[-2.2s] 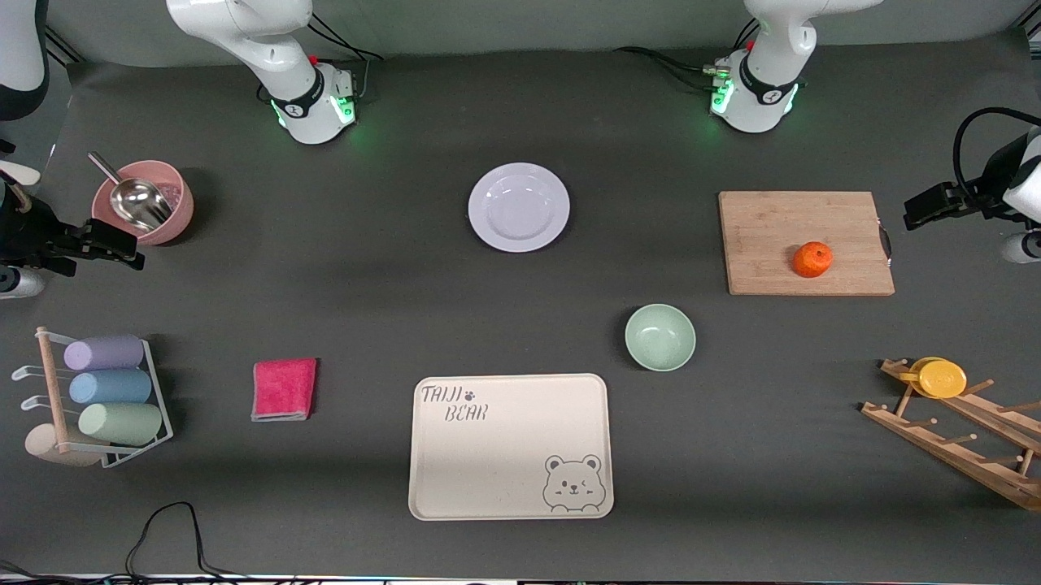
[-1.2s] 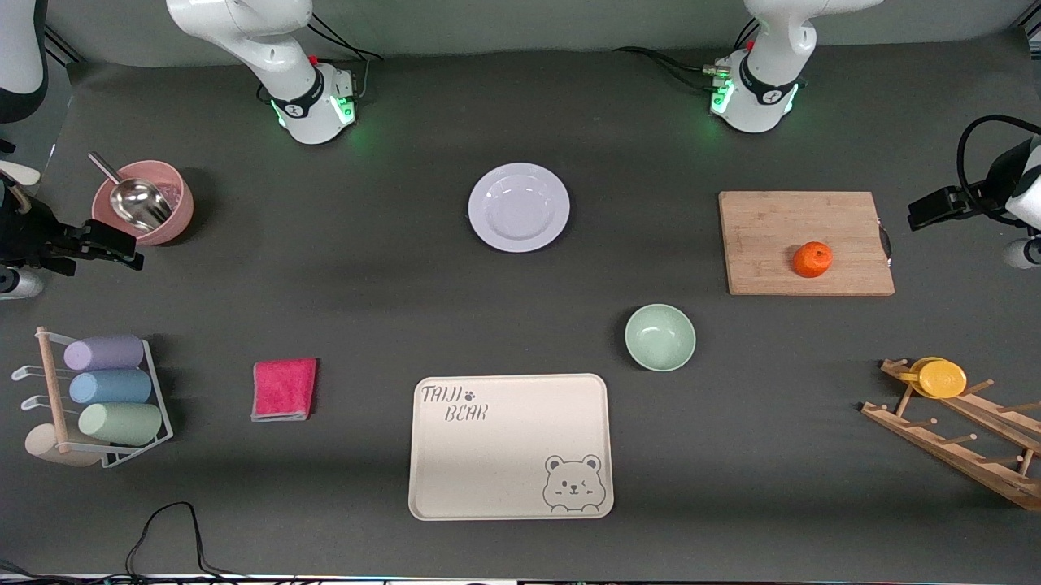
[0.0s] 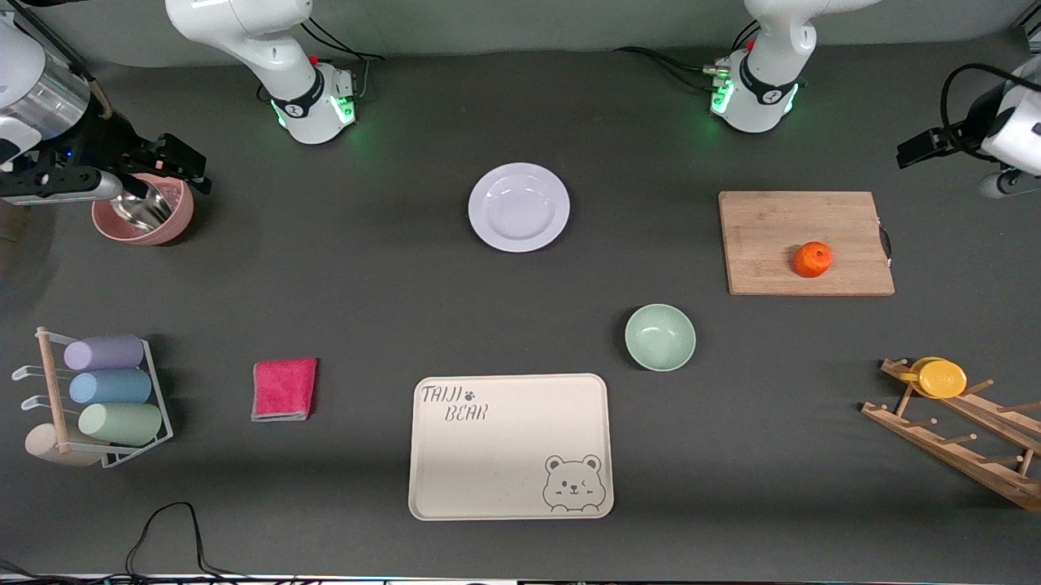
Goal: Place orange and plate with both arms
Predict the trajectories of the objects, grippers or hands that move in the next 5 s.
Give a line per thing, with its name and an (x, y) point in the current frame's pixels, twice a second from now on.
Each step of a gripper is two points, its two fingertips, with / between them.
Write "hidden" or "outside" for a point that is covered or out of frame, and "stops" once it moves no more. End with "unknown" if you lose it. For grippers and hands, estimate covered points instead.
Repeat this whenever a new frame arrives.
orange: (812, 258) (812, 258) (812, 258) (812, 258) (812, 258) (812, 258) (816, 258) (845, 238) (857, 192) (702, 195) (602, 198)
robot's left gripper: (903, 162)/(966, 147) (864, 195)/(920, 183) (819, 220)/(866, 211) (800, 248)/(843, 240) (794, 256)/(835, 248) (799, 257)/(828, 252) (800, 259)/(829, 254) (832, 238)/(868, 232) (857, 179)/(900, 173) (665, 193)/(704, 183) (546, 192)/(579, 183)
robot's right gripper: (151, 193)/(208, 189) (214, 192)/(255, 181) (294, 205)/(316, 186) (340, 209)/(352, 187) (367, 219)/(374, 198) (379, 219)/(384, 199) (382, 217)/(386, 200) (385, 216)/(388, 202) stops

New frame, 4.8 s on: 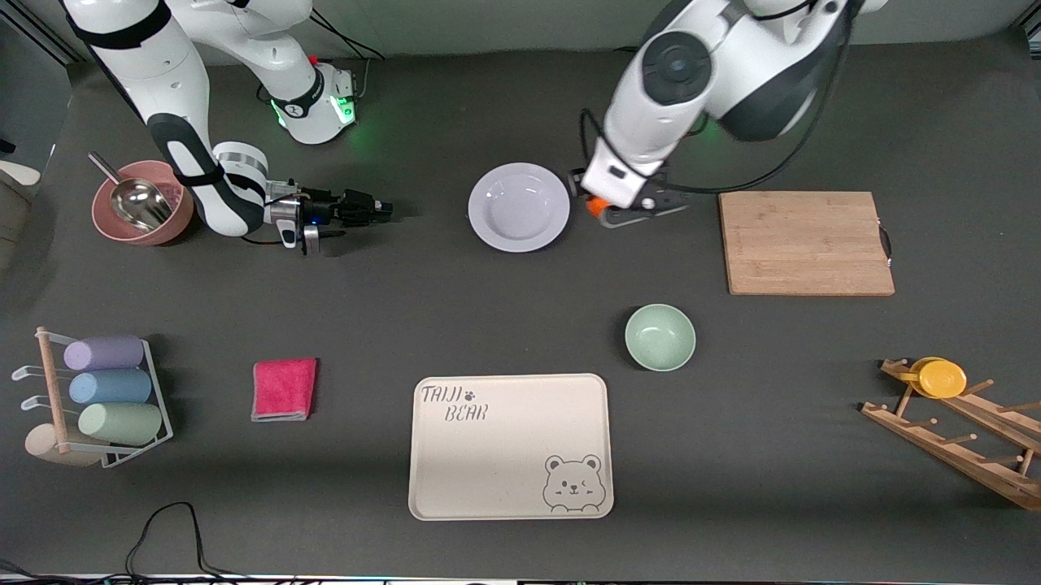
orange: (602, 198) hidden hidden (525, 213) (525, 213) hidden (525, 213) stops
robot's left gripper: (590, 195)/(625, 185) (520, 191)/(550, 181) (509, 203)/(537, 194) (509, 210)/(535, 202) (501, 212)/(539, 199) (514, 230)/(553, 214) (625, 294)/(674, 276) (744, 319)/(801, 305) (832, 299)/(894, 286) (853, 254)/(917, 240) (857, 237)/(919, 222)
robot's right gripper: (390, 216)/(392, 208) (390, 217)/(392, 210) (390, 217)/(393, 210) (390, 217)/(393, 210) (391, 217)/(393, 210) (403, 217)/(406, 210) (424, 217)/(426, 210) (447, 221)/(450, 214) (468, 220)/(471, 212) (479, 221)/(482, 213) (481, 217)/(482, 216)

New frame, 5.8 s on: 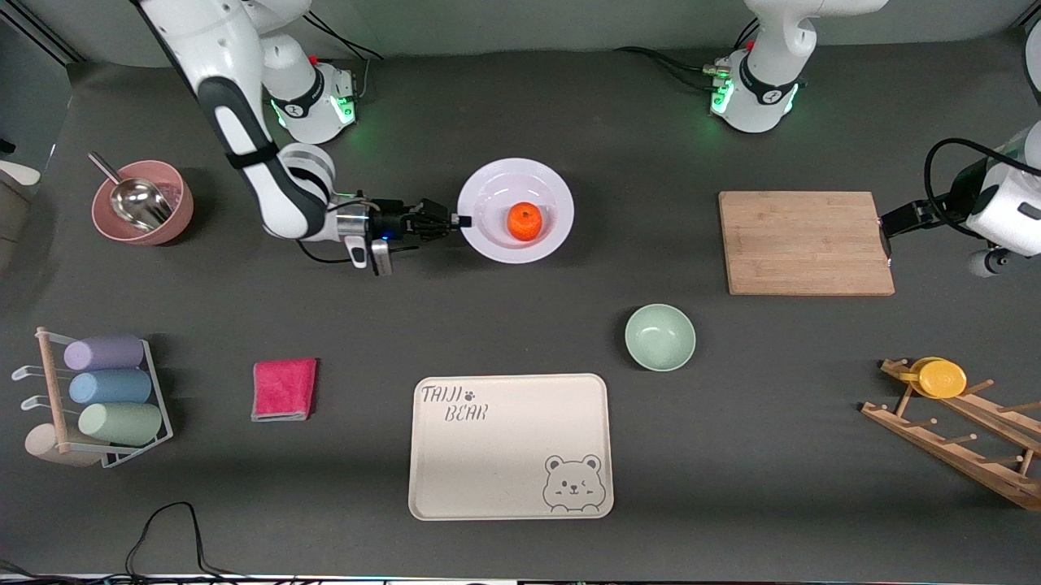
orange: (524, 221) (512, 222) (515, 281) (524, 365) (527, 416) (522, 427) (516, 434) stops
pale lavender plate: (516, 210) (502, 210) (506, 269) (515, 352) (518, 402) (515, 414) (509, 422) stops
robot's left gripper: (888, 231)/(953, 217) (870, 244)/(932, 231) stops
robot's right gripper: (472, 223)/(472, 222) (451, 214)/(451, 213) (447, 282)/(447, 281) (460, 374)/(460, 373) (464, 415)/(465, 415) (464, 422)/(465, 422) (459, 432)/(460, 432) (460, 431)/(460, 431) (456, 433)/(461, 429) (433, 437)/(439, 434) (377, 426)/(390, 425)

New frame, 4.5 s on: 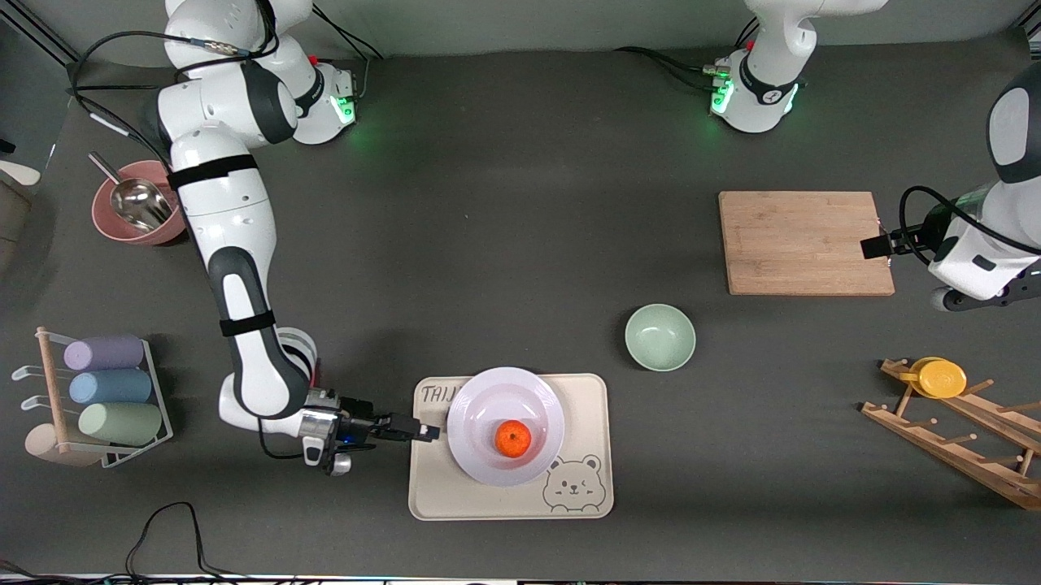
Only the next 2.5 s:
robot's left gripper: (869, 249)/(929, 236) (868, 249)/(929, 236) (868, 250)/(929, 236) (868, 250)/(929, 237) (880, 236)/(945, 224) (879, 193)/(948, 185)
robot's right gripper: (431, 437)/(438, 434) (374, 425)/(387, 424) (244, 365)/(280, 352) (105, 294)/(167, 281) (77, 274)/(140, 265) (76, 274)/(139, 265)

